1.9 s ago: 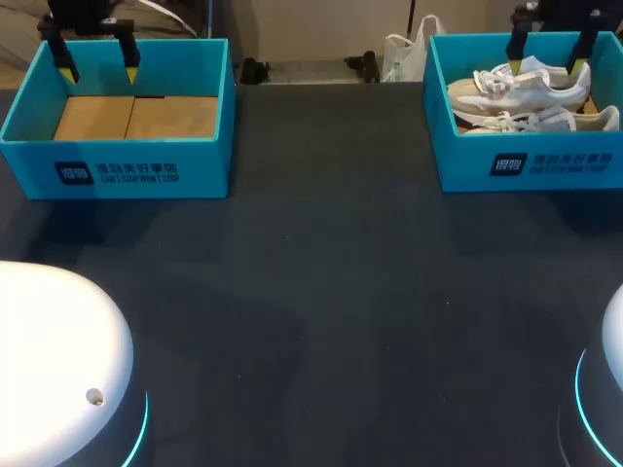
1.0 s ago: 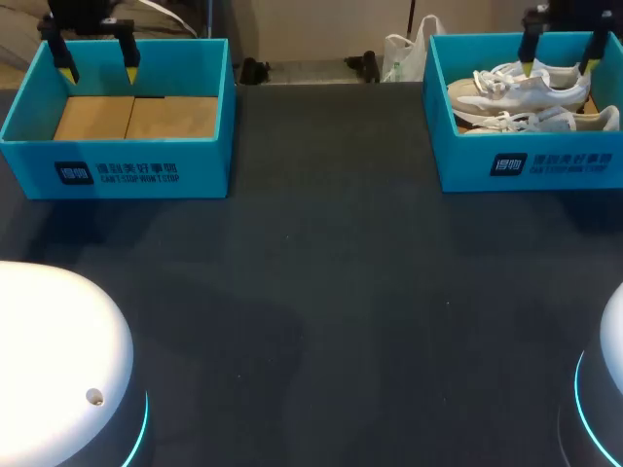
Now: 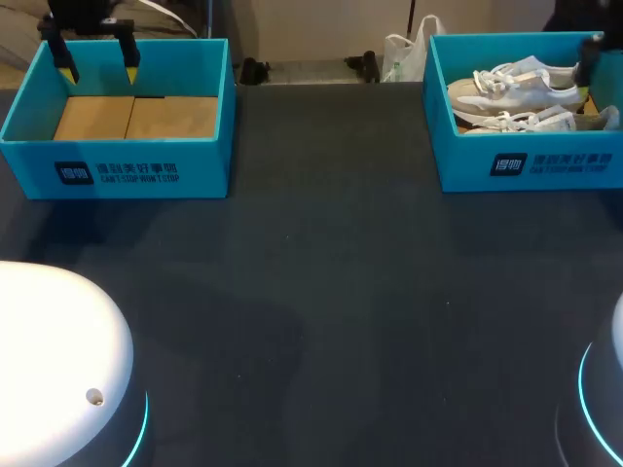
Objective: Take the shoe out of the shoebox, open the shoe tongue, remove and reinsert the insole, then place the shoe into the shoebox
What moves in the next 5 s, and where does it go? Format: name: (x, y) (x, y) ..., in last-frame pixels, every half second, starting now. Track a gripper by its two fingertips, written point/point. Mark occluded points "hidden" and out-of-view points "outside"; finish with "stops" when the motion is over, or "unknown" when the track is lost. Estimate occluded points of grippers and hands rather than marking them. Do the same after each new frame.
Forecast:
white sneaker: (537, 133) (537, 133) (537, 133) (537, 133) (537, 133) (537, 133) (536, 133) (538, 131) (542, 121) (544, 102) (542, 85)
robot's right gripper: (584, 99)/outside (595, 112)/outside (598, 119)/outside (593, 129)/(621, 126) (590, 135)/(621, 133) (586, 145)/(619, 144) (592, 148)/(613, 147) (601, 147)/(608, 147) (609, 134)/(617, 135) (618, 112)/outside outside

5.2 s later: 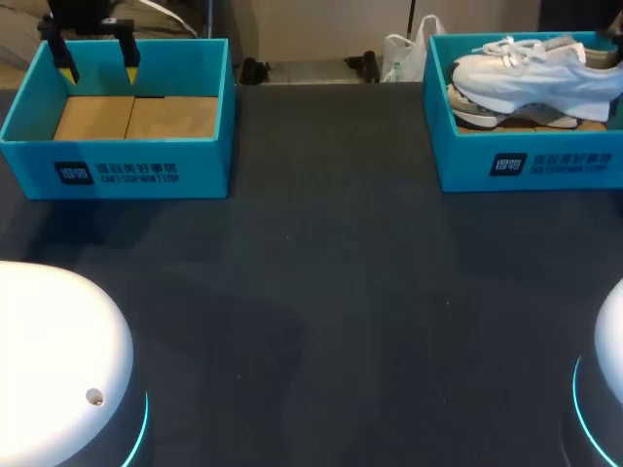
white sneaker: (540, 80) (522, 69) (486, 88) (477, 96) (436, 150) (401, 203) (379, 233) (345, 284) (333, 291) (331, 295) (329, 300)
robot's right gripper: (619, 90)/outside (606, 81)/(615, 81) (572, 99)/(582, 99) (573, 101)/(583, 102) (526, 168)/(536, 169) (501, 207)/(510, 208) (460, 251)/(470, 252) (439, 280)/(448, 280) (424, 281)/(433, 281) (421, 288)/(429, 288) (417, 298)/(425, 298)

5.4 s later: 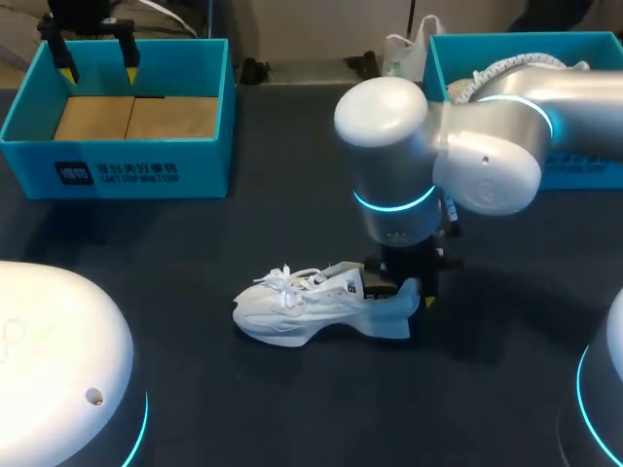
robot's right gripper: (416, 303)/(425, 303) (395, 300)/(434, 300) (395, 275)/(451, 274) (429, 265)/(480, 262) (471, 265)/(508, 252) (491, 276)/(500, 252) (495, 285)/(496, 250) (507, 302)/(502, 259) (507, 312)/(504, 269) (485, 316)/(483, 275) (455, 320)/(456, 279)

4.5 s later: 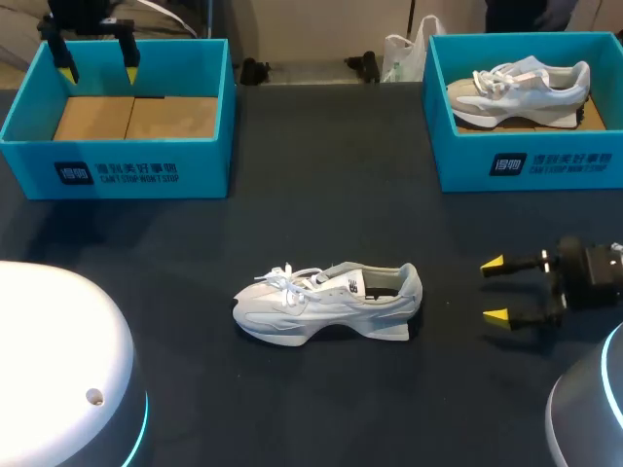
robot's right gripper: (485, 316)/(483, 275) (455, 320)/(456, 279) (438, 321)/(441, 280) (419, 329)/(423, 287) (407, 325)/(409, 282) (398, 326)/(400, 284) (390, 326)/(391, 285) (380, 329)/(382, 288) stops

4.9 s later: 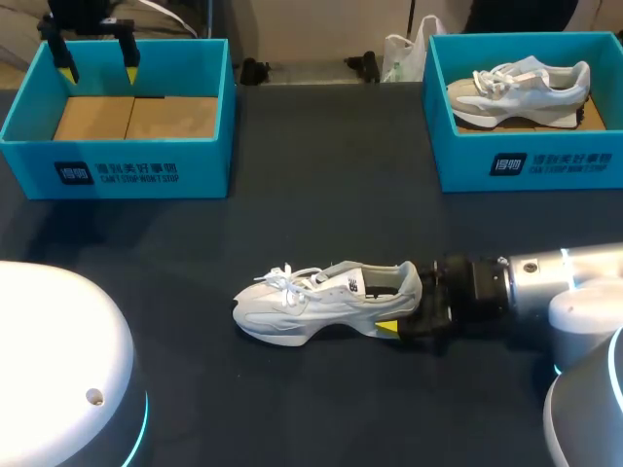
robot's left gripper: (80, 81)/(130, 80) (80, 81)/(130, 80) (80, 81)/(130, 80) (101, 87)/(152, 86) (148, 133)/(203, 133) (158, 144)/(213, 143) (237, 204)/(295, 204) (252, 207)/(310, 208) (288, 235)/(345, 238) (312, 257)/(367, 265) (313, 269)/(366, 279)

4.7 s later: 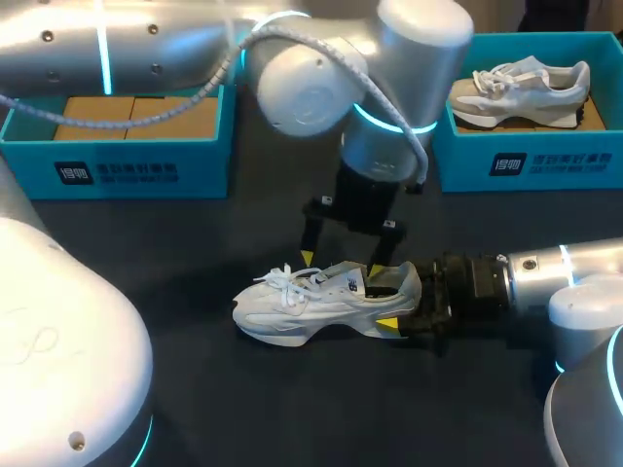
robot's left gripper: (312, 262)/(365, 271) (313, 274)/(364, 284) (309, 282)/(357, 294) (308, 284)/(348, 296) (306, 275)/(330, 281) (316, 275)/(321, 275) (300, 269)/(303, 269) (268, 281)/(270, 281) (246, 290)/(266, 288) (229, 286)/(255, 283) (244, 237)/(271, 238)

